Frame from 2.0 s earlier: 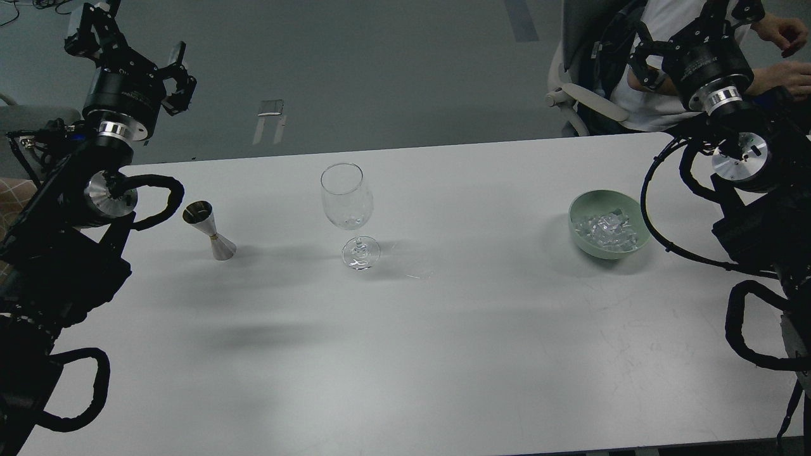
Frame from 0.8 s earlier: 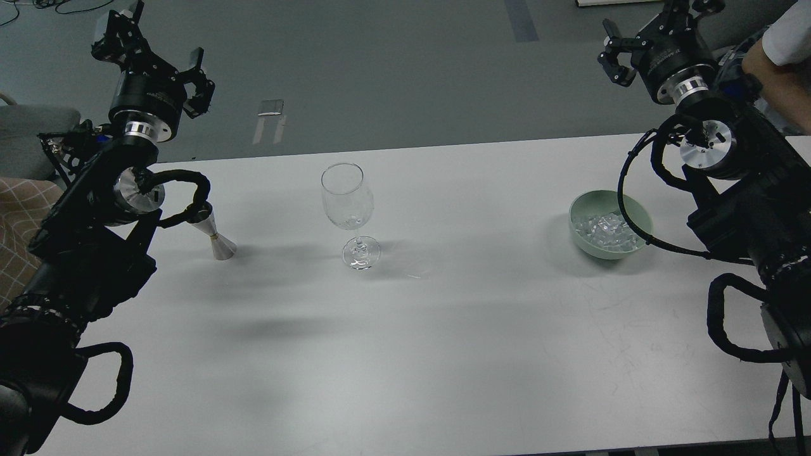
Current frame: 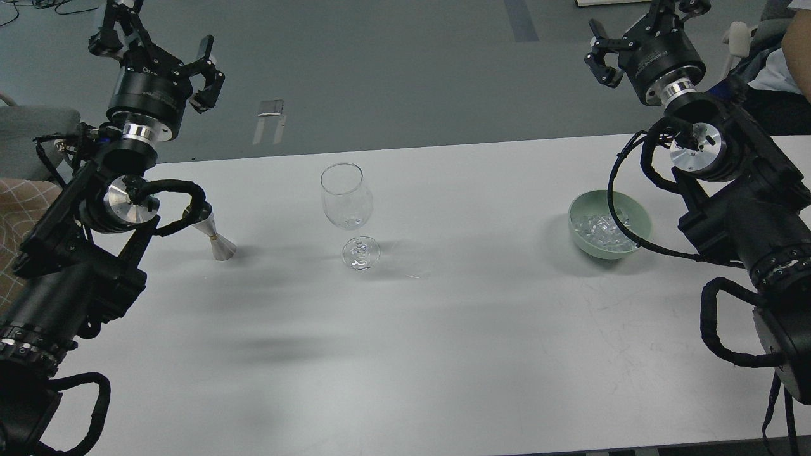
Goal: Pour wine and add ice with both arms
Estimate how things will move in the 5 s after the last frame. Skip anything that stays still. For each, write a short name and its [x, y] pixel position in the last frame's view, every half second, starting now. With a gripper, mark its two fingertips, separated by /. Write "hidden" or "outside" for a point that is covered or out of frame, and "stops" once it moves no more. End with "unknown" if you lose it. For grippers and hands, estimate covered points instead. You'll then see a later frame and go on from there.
robot's left gripper: outside/[198, 35] [20, 17]/[112, 54] [34, 171]/[117, 190] [75, 253]/[143, 256] [127, 254]/[181, 254] [147, 254]/[198, 253] [181, 247]/[228, 246] [187, 233]/[232, 233] [184, 230]/[227, 229] [195, 220]/[223, 220] [196, 222]/[219, 222]
robot's right gripper: outside/[595, 21] outside/[599, 39] [657, 3]/[606, 52] [663, 9]/[611, 57] [666, 10]/[614, 58] [658, 18]/[608, 67] [663, 16]/[613, 65] [674, 5]/[622, 55] [682, 3]/[630, 54] [692, 1]/[639, 52] [693, 0]/[640, 52]

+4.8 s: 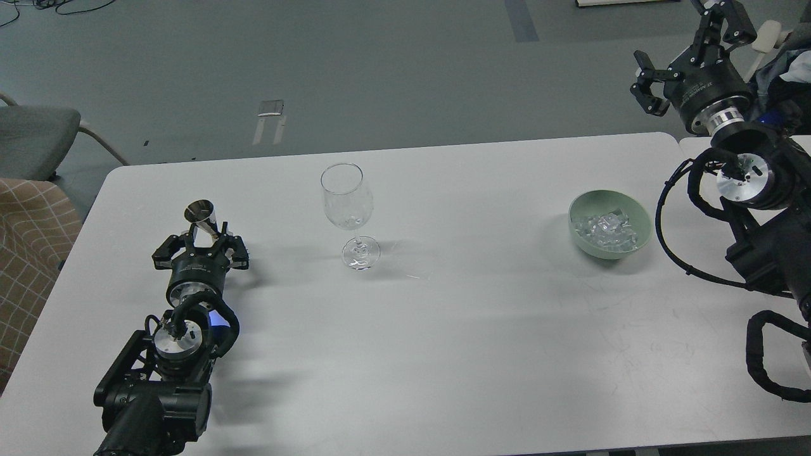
metal jigger: [210, 228] [200, 231] [200, 227] [198, 209] [195, 187] [198, 154] [232, 132] [266, 131] [282, 135] [288, 136] [291, 138]
robot's left gripper: [194, 225]/[223, 225] [191, 224]/[211, 224] [191, 218]/[207, 218] [192, 211]/[203, 211] [195, 184]/[195, 184] [203, 147]/[203, 147] [236, 121]/[236, 121] [280, 127]/[280, 127] [287, 129]/[287, 129] [292, 127]/[292, 127] [294, 129]/[294, 129]
robot's right gripper: outside/[641, 52] [691, 3]/[639, 55] [690, 4]/[638, 56] [690, 4]/[638, 55] [689, 5]/[638, 57] [689, 7]/[639, 59] [699, 9]/[648, 61] [706, 14]/[655, 66] stops

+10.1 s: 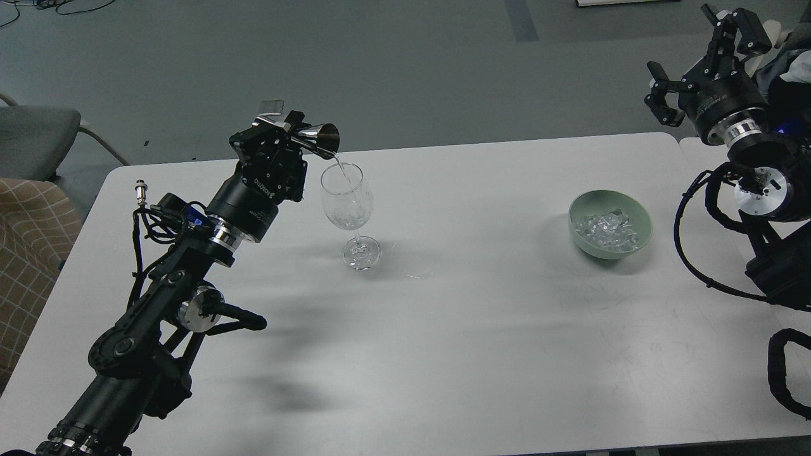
metal jigger: [298, 134] [303, 135] [300, 132] [303, 137] [303, 136] [304, 133] [300, 131] [282, 117] [251, 143] [236, 168] [247, 192]
robot's left gripper: [301, 119]/[301, 119] [307, 120]/[307, 120] [300, 113]/[300, 113] [306, 120]/[306, 120] [306, 118]/[306, 118] [309, 115]/[309, 115] [305, 111]/[305, 111] [284, 98]/[284, 98] [246, 110]/[246, 110] [236, 164]/[236, 164] [250, 187]/[250, 187]
robot's right gripper: [706, 10]/[654, 62] [705, 12]/[653, 64] [704, 10]/[652, 62] [705, 10]/[653, 62] [703, 12]/[652, 64] [703, 13]/[651, 65] [703, 13]/[652, 65] [705, 13]/[653, 65] [705, 19]/[654, 70] [706, 30]/[657, 80] [717, 30]/[667, 80]

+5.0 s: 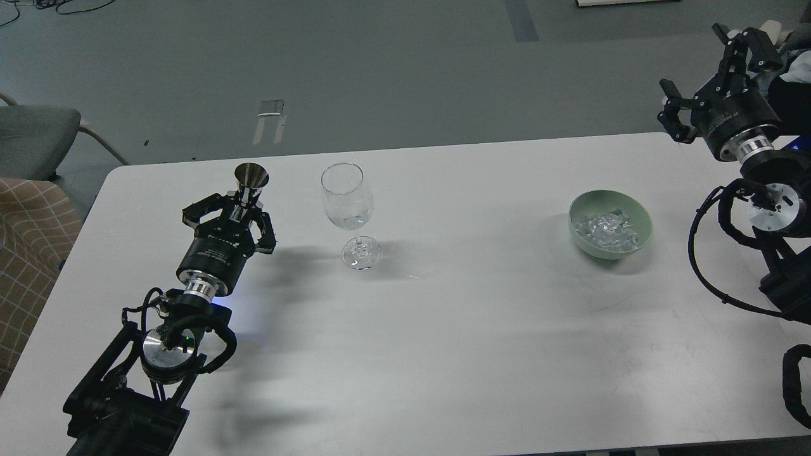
metal jigger: [247, 193] [236, 205] [234, 201] [233, 196] [233, 200] [235, 215] [234, 218] stops
robot's left gripper: [250, 187]/[250, 187] [237, 201]/[237, 201] [233, 197]/[237, 198] [227, 189]/[243, 193] [224, 184]/[245, 190] [218, 189]/[247, 196] [213, 188]/[249, 197] [204, 177]/[254, 190] [186, 143]/[243, 160] [107, 70]/[174, 98] [109, 15]/[171, 63]
robot's right gripper: [717, 30]/[667, 80] [724, 29]/[673, 80] [735, 24]/[683, 76] [729, 26]/[678, 77] [728, 27]/[677, 78] [727, 28]/[677, 80] [728, 30]/[677, 81] [728, 30]/[678, 81] [732, 29]/[681, 80] [723, 25]/[674, 77] [700, 26]/[678, 81]

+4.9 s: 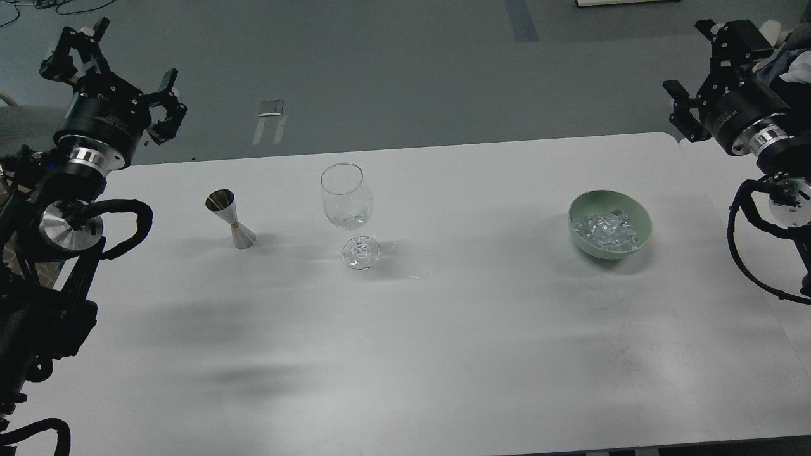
clear ice cube: [604, 231] [604, 231] [604, 231] [604, 231] [604, 231] [601, 229] [608, 222] [619, 158] [520, 96] [431, 106] [352, 135]
robot's left gripper: [103, 18]/[167, 65] [128, 27]/[185, 75] [127, 26]/[184, 74] [135, 39]/[191, 86] [142, 44]/[197, 89] [137, 51]/[192, 95] [133, 51]/[189, 95] [134, 50]/[189, 95] [132, 49]/[188, 94] [128, 49]/[184, 93] [123, 47]/[180, 92]
robot's right gripper: [700, 25]/[671, 81] [663, 62]/[692, 90] [606, 142]/[649, 139] [611, 199]/[640, 192] [592, 225]/[616, 217] [601, 223]/[602, 223] [605, 217]/[605, 217] [624, 152]/[624, 152] [533, 81]/[533, 81] [387, 92]/[387, 92] [340, 129]/[340, 129]

